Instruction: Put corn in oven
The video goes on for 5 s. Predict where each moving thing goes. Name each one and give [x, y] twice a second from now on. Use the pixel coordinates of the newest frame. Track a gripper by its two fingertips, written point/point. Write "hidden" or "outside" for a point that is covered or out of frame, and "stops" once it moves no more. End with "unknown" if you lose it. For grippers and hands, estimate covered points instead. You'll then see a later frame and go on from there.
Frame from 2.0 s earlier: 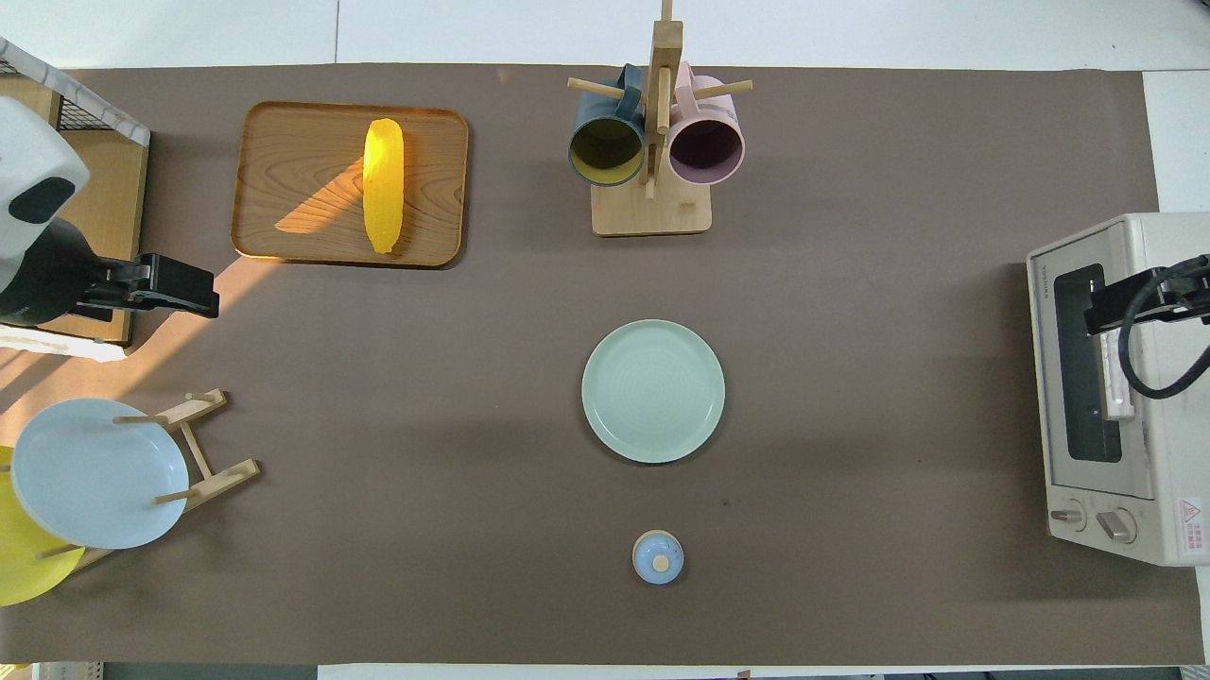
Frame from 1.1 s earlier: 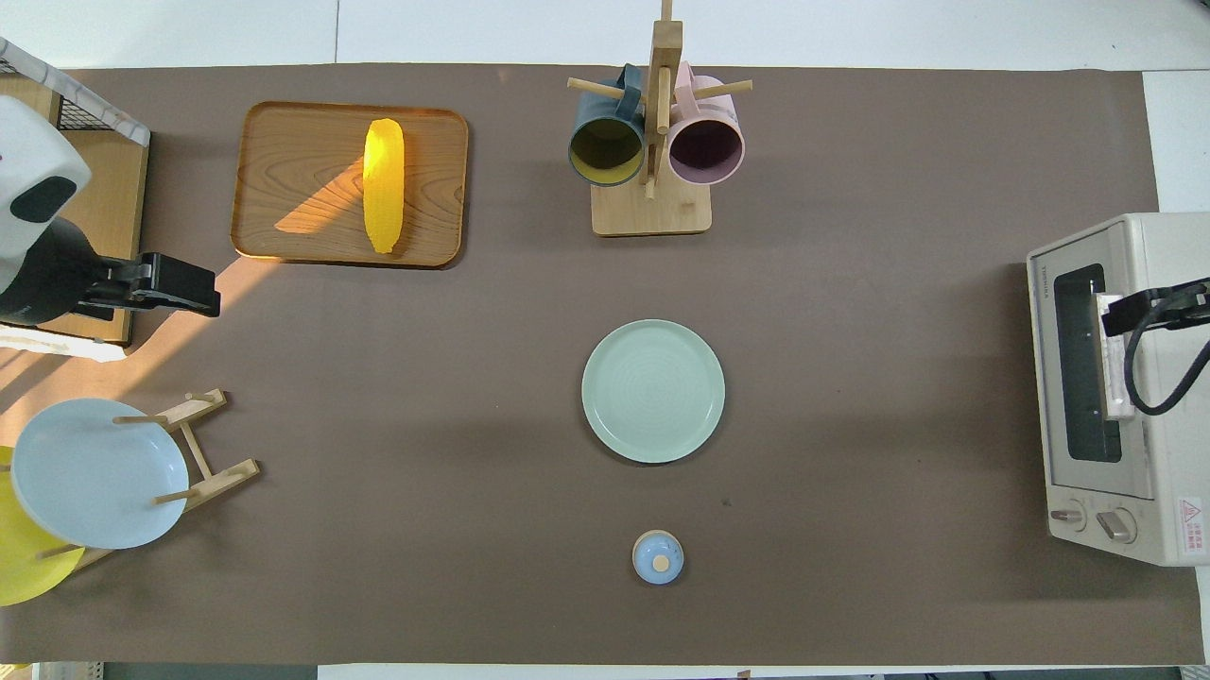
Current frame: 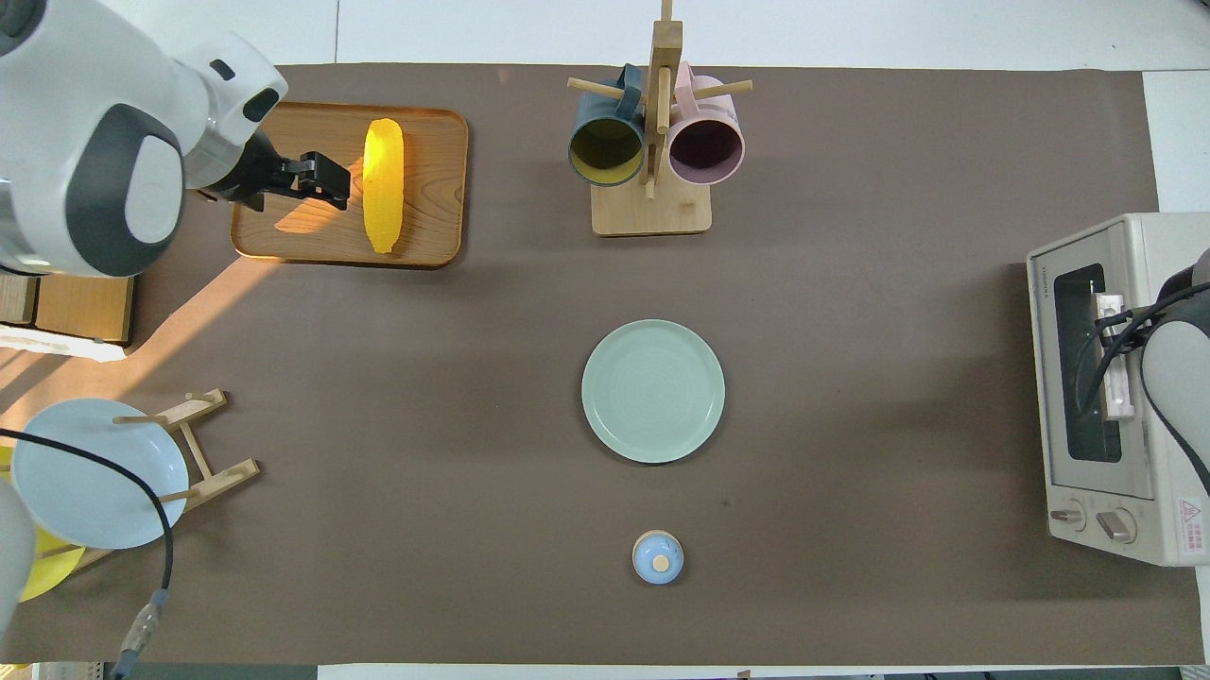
yellow corn cob: [384, 185] [384, 185] [384, 185] [383, 186] [388, 202] [456, 273] [617, 385] [666, 407] [659, 393] stops
oven door with glass window: [1091, 363] [1084, 362] [1049, 361] [1005, 366] [987, 369] [986, 370] [996, 368] [1000, 367] [983, 370] stops
robot's left gripper: [339, 194]/[261, 196] [394, 159]/[329, 158] [412, 164]/[351, 160] [403, 170]/[368, 165] [393, 169]/[356, 167] [475, 256]/[432, 258] [648, 366]/[607, 369] [678, 377]/[641, 381] [676, 367]/[633, 372] [646, 336]/[576, 344] [412, 250]/[329, 256]
robot's right gripper: [1118, 344]/[1117, 344] [1111, 345]/[1111, 345] [1031, 347]/[1030, 347] [946, 354]/[945, 354] [915, 359]/[915, 359] [912, 360]/[903, 360] [944, 353]/[896, 353] [953, 349]/[905, 348] [915, 363]/[889, 363] [858, 374]/[836, 374] [715, 358]/[692, 357]

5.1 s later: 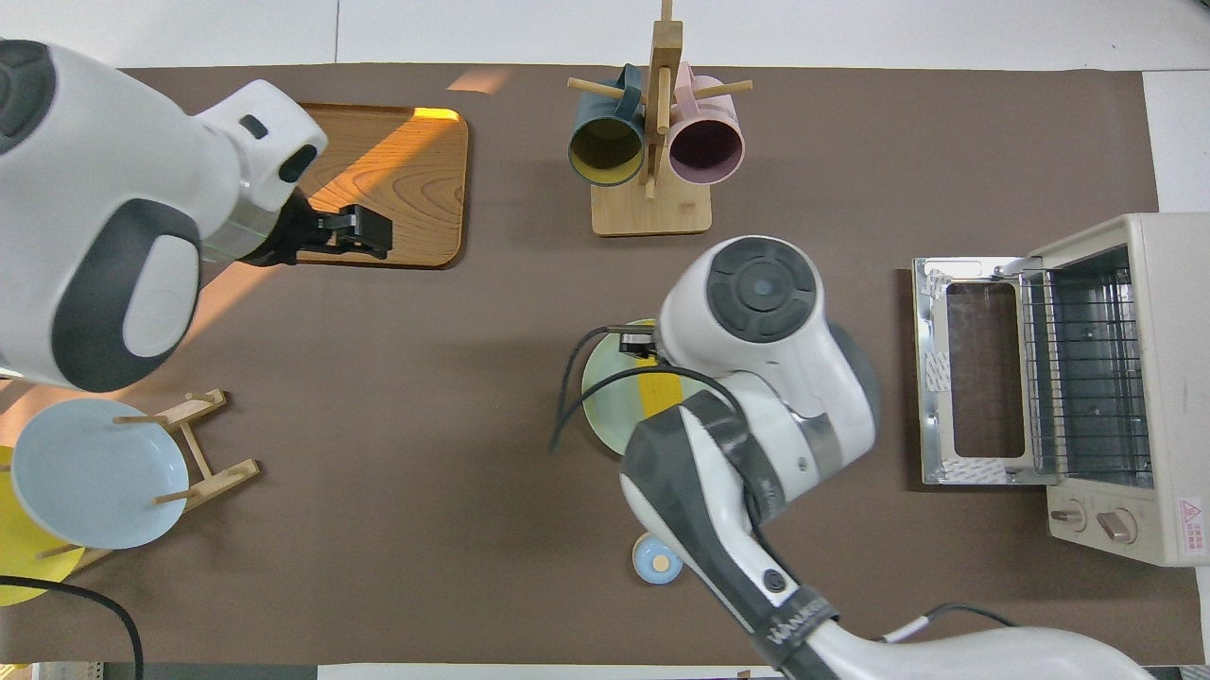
yellow corn cob: [656, 389] [662, 389] [662, 389] [659, 393] [711, 382] [849, 342] [1054, 345] [1095, 351] hidden hidden [1080, 346]
pale green plate: [652, 391] [652, 391] [652, 391] [651, 393] [705, 379] [857, 339] [1047, 343] [1090, 351] hidden hidden [1081, 342]
robot's left gripper: [370, 243]/[285, 250] [231, 280]/[135, 286] [238, 319]/[139, 320] [236, 298]/[140, 299] [239, 300]/[143, 297] [234, 297]/[138, 295] [222, 296]/[123, 293] stops
robot's right gripper: [677, 356]/[653, 354] [581, 382]/[555, 378] [588, 393]/[561, 389] [586, 397]/[579, 397] [630, 381]/[628, 381] [777, 331]/[774, 330] [946, 332]/[943, 332] [995, 347]/[992, 348] [1005, 345]/[991, 346] [1006, 336]/[985, 338] [911, 328]/[909, 328]

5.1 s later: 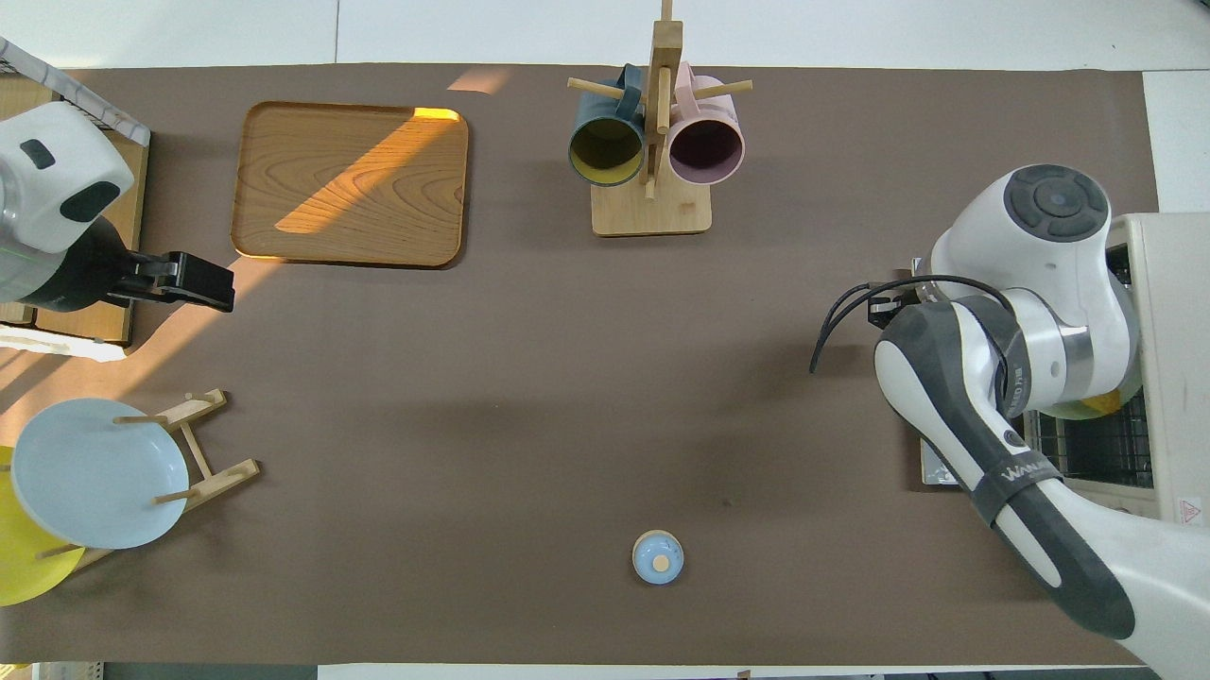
pale green plate: [1081, 342] [1081, 342] [1081, 342] [1087, 343] [1097, 346] hidden [1131, 346] stops
oven door with glass window: [981, 370] [981, 370] [981, 370] [1001, 368] [1053, 364] [1091, 363] stops
robot's right gripper: [902, 333]/[901, 333] [891, 357]/[890, 357] [907, 364]/[906, 364] [917, 363]/[917, 363] [1027, 350]/[1026, 350] [1114, 347]/[1114, 348] [1139, 331]/[1111, 337] outside/[1113, 312] [1183, 301]/[1079, 303] [1188, 297]/[1083, 299] [1195, 317]/[1089, 319]

